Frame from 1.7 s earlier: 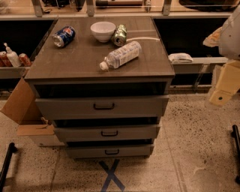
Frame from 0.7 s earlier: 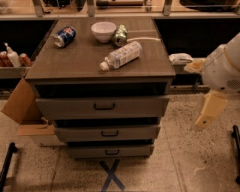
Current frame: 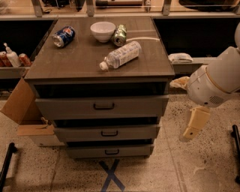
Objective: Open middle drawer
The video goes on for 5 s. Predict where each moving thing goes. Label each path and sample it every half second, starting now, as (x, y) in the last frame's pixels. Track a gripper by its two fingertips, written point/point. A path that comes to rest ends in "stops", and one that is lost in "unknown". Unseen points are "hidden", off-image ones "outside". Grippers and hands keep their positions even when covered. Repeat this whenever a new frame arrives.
robot gripper: (170, 84)/(183, 141) (158, 97)/(170, 151) (151, 106)/(163, 156) (146, 113)/(158, 160) (144, 118)/(156, 162) (144, 122)/(155, 164) (144, 126)/(155, 165) (138, 125)/(148, 161) (134, 123)/(143, 159) (130, 121)/(138, 156) (127, 123)/(131, 151)

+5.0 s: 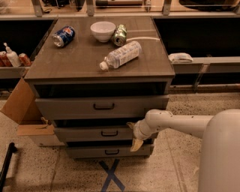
gray drawer with black handle: (107, 131) (107, 132) (107, 135) (107, 136) (107, 136) (107, 136) (107, 136) (107, 136) (107, 136) (107, 139) (106, 143)
robot gripper: (127, 123)/(131, 151) (127, 127)/(129, 145) (127, 131)/(128, 143) (126, 134)/(128, 143) (126, 133)/(128, 143) (127, 130)/(130, 149) (127, 126)/(133, 155) (126, 125)/(134, 160) (123, 130)/(133, 165) (124, 138)/(130, 161) (124, 146)/(127, 157)

